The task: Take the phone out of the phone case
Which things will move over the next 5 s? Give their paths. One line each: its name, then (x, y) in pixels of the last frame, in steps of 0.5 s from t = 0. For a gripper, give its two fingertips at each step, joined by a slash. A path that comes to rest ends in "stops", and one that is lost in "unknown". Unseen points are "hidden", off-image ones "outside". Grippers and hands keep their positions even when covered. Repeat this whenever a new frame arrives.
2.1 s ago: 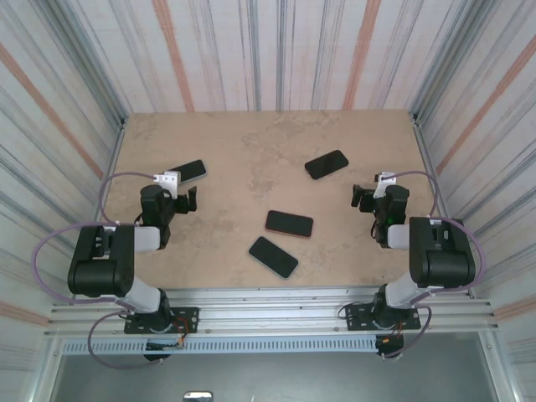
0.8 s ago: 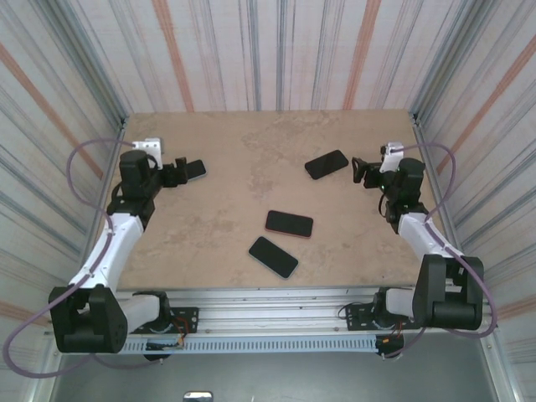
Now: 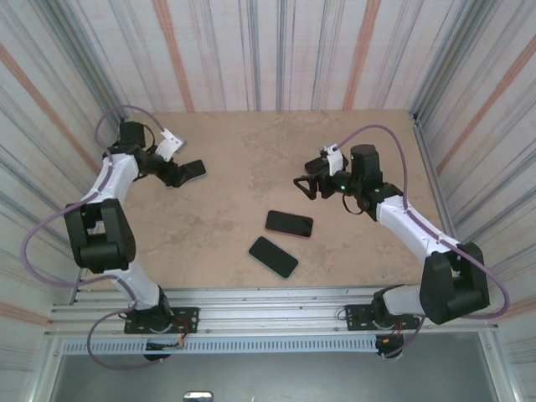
black smartphone: (184, 173) (184, 173) (184, 173) (184, 173) (184, 173) (183, 168) (184, 163) (195, 168) stops
light blue phone case: (184, 173) (184, 173) (184, 173) (184, 173) (184, 173) (183, 169) (184, 163) (195, 168) stops
robot's left gripper: (173, 161)/(193, 175) (174, 156)/(189, 174) (178, 163)/(191, 181) (179, 166)/(190, 183) (181, 167)/(191, 182) (182, 167)/(192, 180) (174, 150)/(192, 160) (209, 140)/(225, 146) (189, 155)/(214, 162) (187, 160)/(211, 166) (189, 164)/(211, 170)
robot's right gripper: (295, 181)/(314, 170) (288, 184)/(306, 171) (286, 186)/(303, 174) (285, 188)/(301, 177) (284, 187)/(299, 177) (282, 182)/(297, 174) (279, 173)/(293, 171) (261, 176)/(275, 174) (266, 174)/(280, 174) (268, 175)/(283, 176) (268, 177)/(283, 178)

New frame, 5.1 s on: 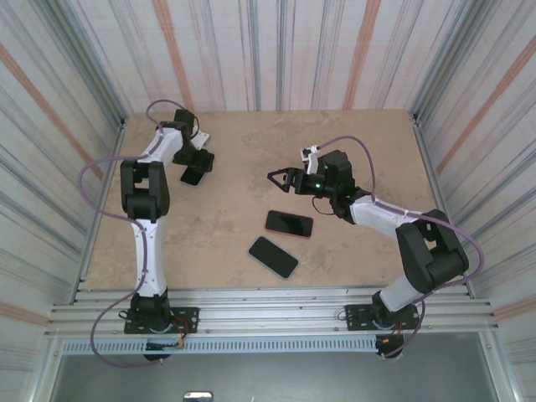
black smartphone: (198, 168) (198, 168) (203, 163) (223, 158) (242, 160) (246, 157) (255, 152) (264, 147) (261, 143) (264, 138) (267, 135)
light blue phone case: (198, 168) (198, 168) (203, 164) (223, 159) (242, 160) (246, 157) (255, 152) (264, 147) (261, 144) (264, 138) (267, 135)
robot's left gripper: (189, 164)/(210, 170) (190, 166)/(207, 171) (195, 168)/(212, 171) (215, 154)/(234, 154) (234, 159)/(253, 159) (238, 157)/(257, 156) (237, 152)/(260, 151) (239, 139)/(255, 132) (253, 128)/(258, 123) (258, 127)/(260, 125) (263, 123)/(264, 122)
robot's right gripper: (269, 176)/(283, 178) (269, 177)/(283, 179) (268, 176)/(281, 179) (250, 177)/(262, 181) (242, 177)/(251, 180) (244, 172)/(246, 173) (248, 175)/(250, 175) (261, 162)/(262, 163) (261, 159)/(261, 160) (263, 155)/(263, 156) (264, 152)/(264, 154)

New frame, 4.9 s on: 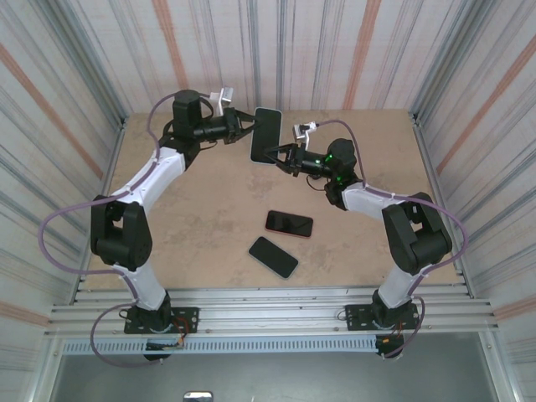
black smartphone: (266, 136) (269, 131) (279, 131) (279, 128) (279, 125) (278, 123) (276, 122) (275, 121) (275, 124) (276, 129) (276, 132)
light blue phone case: (266, 136) (269, 131) (279, 131) (279, 129) (279, 125) (278, 123) (276, 122) (275, 121) (275, 124) (276, 129) (276, 132)
robot's left gripper: (261, 123)/(262, 122) (263, 119)/(263, 117) (268, 120)/(268, 118) (266, 119)/(267, 117) (267, 117)/(267, 115) (267, 115)/(267, 113) (269, 115)/(269, 113) (267, 117)/(268, 115) (268, 109)/(269, 109) (271, 116)/(271, 116) (272, 116)/(272, 117)
robot's right gripper: (264, 152)/(264, 154) (267, 155)/(268, 159) (270, 162)/(272, 166) (275, 155)/(276, 157) (277, 153)/(278, 153) (276, 152)/(277, 152) (277, 155)/(278, 155) (285, 159)/(291, 157) (287, 167)/(291, 160) (281, 171)/(283, 164) (278, 167)/(278, 164)

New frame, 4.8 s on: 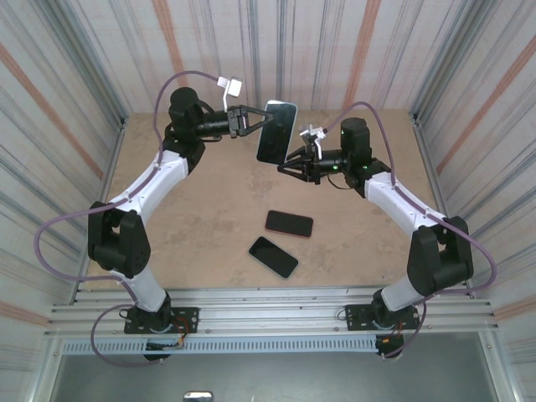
black smartphone: (276, 132) (276, 131) (276, 129) (276, 130) (276, 131) (275, 132) (274, 134) (277, 131) (279, 127) (281, 124) (282, 121)
robot's left gripper: (272, 116)/(272, 117) (272, 116)/(272, 116) (272, 114)/(272, 114) (273, 114)/(273, 114) (270, 113)/(271, 112) (266, 122)/(266, 120) (264, 129)/(265, 121) (257, 140)/(260, 124) (269, 157)/(270, 142) (279, 152)/(279, 140) (281, 150)/(281, 140)
robot's right gripper: (278, 169)/(279, 164) (276, 169)/(276, 167) (277, 164)/(278, 162) (278, 157)/(279, 151) (278, 149)/(280, 148) (278, 147)/(279, 151) (279, 145)/(279, 146) (282, 142)/(282, 142) (289, 134)/(289, 135) (285, 135)/(285, 136) (284, 134)/(284, 135)

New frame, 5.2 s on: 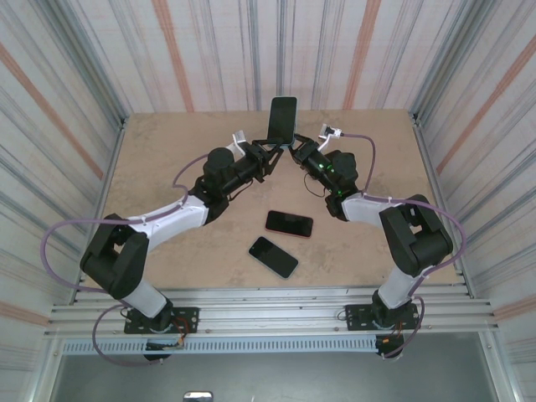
robot's left gripper: (281, 149)/(281, 140) (283, 151)/(283, 141) (283, 151)/(283, 142) (281, 150)/(280, 141) (285, 153)/(285, 144) (285, 151)/(285, 143) (284, 149)/(283, 141) (282, 147)/(282, 139) (278, 144)/(278, 139) (277, 138)/(277, 136) (280, 136)/(280, 134)
robot's right gripper: (284, 133)/(284, 134) (285, 133)/(286, 134) (285, 133)/(285, 134) (284, 134)/(284, 134) (285, 133)/(285, 134) (285, 134)/(285, 135) (285, 135)/(285, 135) (282, 137)/(282, 138) (281, 137)/(281, 138) (280, 137)/(280, 137) (283, 144)/(284, 145)

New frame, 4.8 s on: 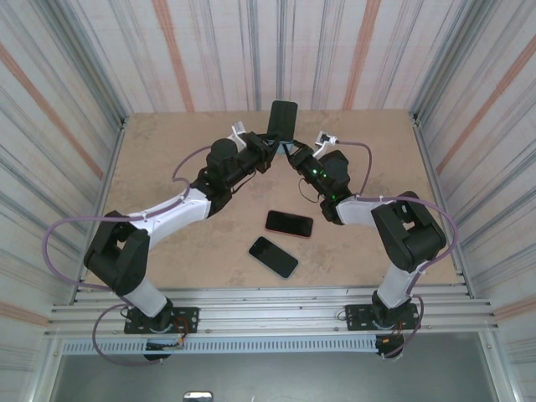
black smartphone: (281, 121) (258, 120) (214, 152) (187, 168) (182, 168) stops
light blue phone case: (281, 127) (280, 133) (257, 143) (229, 155) (213, 166) (209, 170) (204, 169) stops
robot's left gripper: (280, 135)/(280, 133) (257, 134)/(257, 132) (211, 164)/(211, 162) (184, 176)/(184, 175) (184, 177)/(184, 175) (184, 184)/(184, 177) (180, 188)/(184, 175) (175, 188)/(180, 174) (172, 190)/(179, 176) (168, 189)/(176, 175) (169, 178)/(184, 161)
robot's right gripper: (282, 139)/(283, 140) (282, 145)/(283, 146) (258, 154)/(259, 155) (231, 163)/(233, 164) (215, 174)/(217, 175) (212, 177)/(213, 178) (206, 176)/(208, 177) (207, 179)/(212, 182) (205, 176)/(214, 179) (201, 177)/(217, 179) (210, 164)/(234, 164)

